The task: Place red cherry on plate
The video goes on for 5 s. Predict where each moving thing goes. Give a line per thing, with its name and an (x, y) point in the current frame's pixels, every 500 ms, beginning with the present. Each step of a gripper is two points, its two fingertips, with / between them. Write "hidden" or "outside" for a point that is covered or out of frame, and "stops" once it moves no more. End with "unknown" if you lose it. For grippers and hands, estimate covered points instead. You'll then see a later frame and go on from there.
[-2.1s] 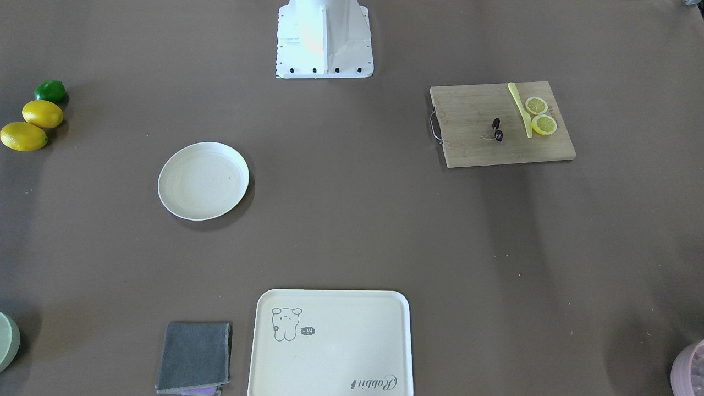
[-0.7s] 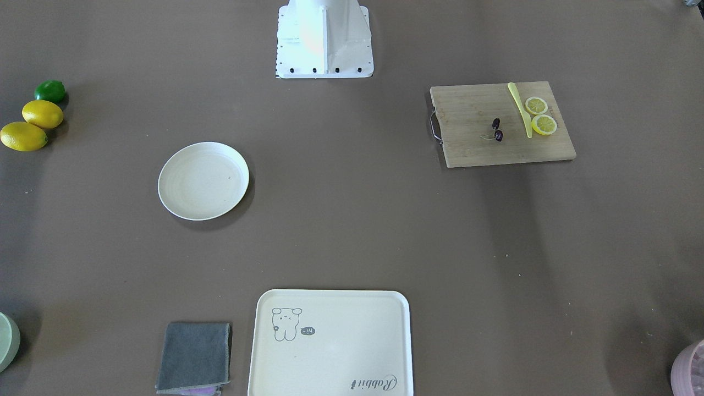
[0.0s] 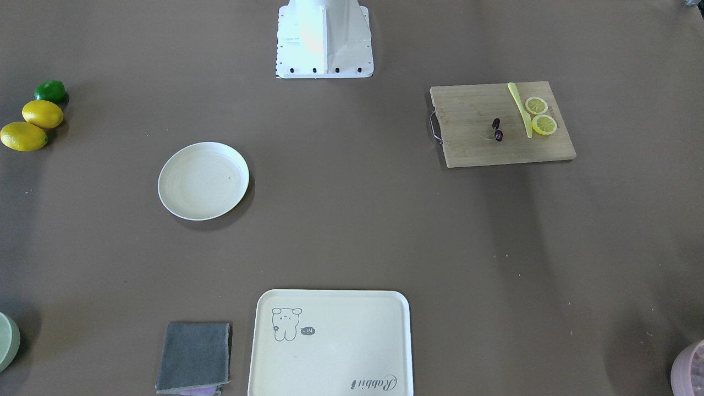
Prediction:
white round plate: (204, 180) (204, 180) (204, 180) (204, 180) (204, 180) (204, 180) (204, 180) (216, 179) (237, 176) (258, 173) (284, 176)
robot's right gripper: outside outside outside (25, 217)/outside (130, 208)/(92, 215) (185, 190)/(150, 197) (184, 187)/(154, 193) (176, 189)/(172, 190) (175, 178)/(172, 179) (221, 180)/(219, 180) (288, 186)/(286, 187)

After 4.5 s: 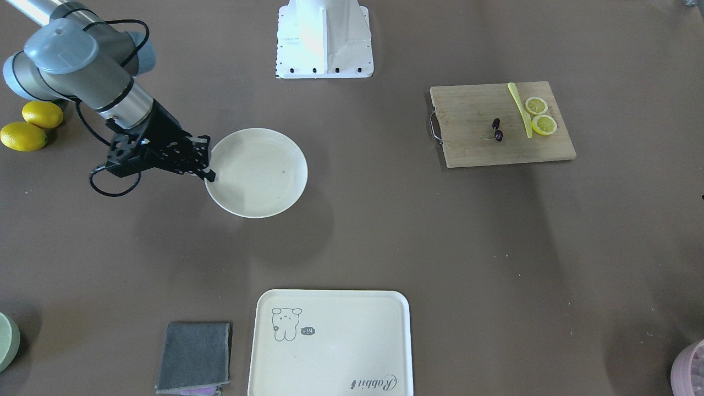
white round plate: (256, 173) (282, 176) (308, 179) (334, 182) stops
robot's left gripper: outside outside outside outside (653, 216)/(615, 203) (571, 181)/(531, 174) (520, 153)/(484, 152) (527, 135)/(494, 133) (523, 133)/(495, 131) (515, 133)/(488, 131) (512, 135)/(486, 133)
robot's right gripper: (215, 179)/(213, 180) (285, 186)/(283, 186) (297, 187)/(295, 188) (304, 185)/(284, 191) (263, 193)/(227, 203) (198, 215)/(159, 225) (185, 221)/(145, 230) (185, 225)/(145, 234) stops

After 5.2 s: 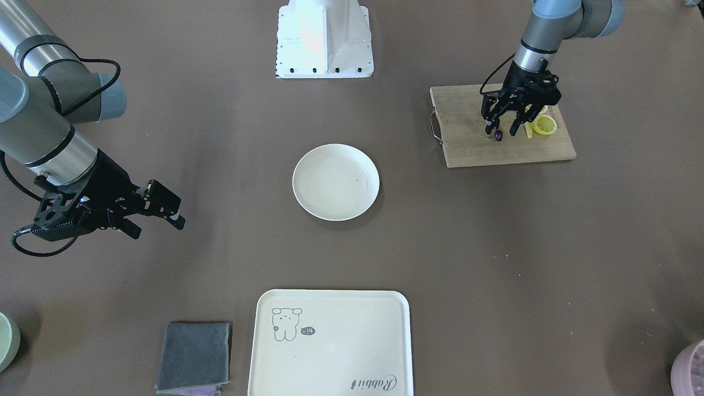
dark red cherry pair: (497, 130) (497, 130) (499, 131) (479, 137) (448, 146) (377, 156) (336, 166) (336, 178) stops
robot's left gripper: (511, 135)/(487, 133) (504, 137)/(490, 136) (499, 137)/(496, 137) (502, 135)/(499, 135) (449, 153)/(446, 152) (362, 163)/(358, 162) (335, 168)/(331, 168) (352, 174)/(327, 175) (399, 191)/(358, 190) (468, 207)/(424, 208) (577, 212)/(531, 210)
robot's right gripper: (182, 226)/(142, 235) (181, 226)/(141, 235) (179, 225)/(138, 234) (178, 224)/(137, 233) (170, 225)/(130, 233) (167, 226)/(127, 234) (163, 227)/(123, 234) (160, 227)/(120, 234) (140, 238)/(99, 240) (53, 249)/(1, 251) outside

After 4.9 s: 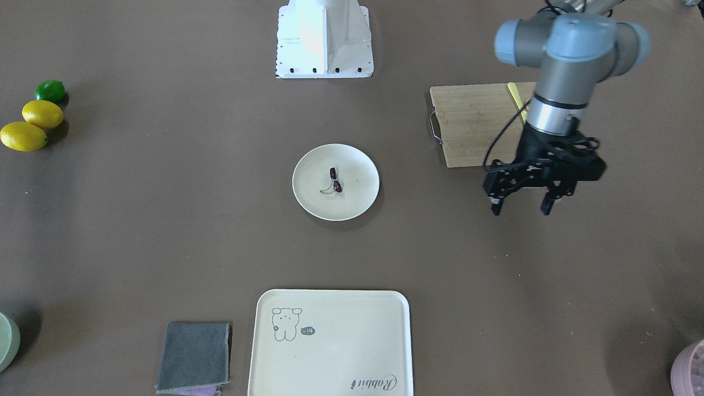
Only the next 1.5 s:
robot's left gripper: (545, 214)/(499, 214) outside/(666, 194) outside outside

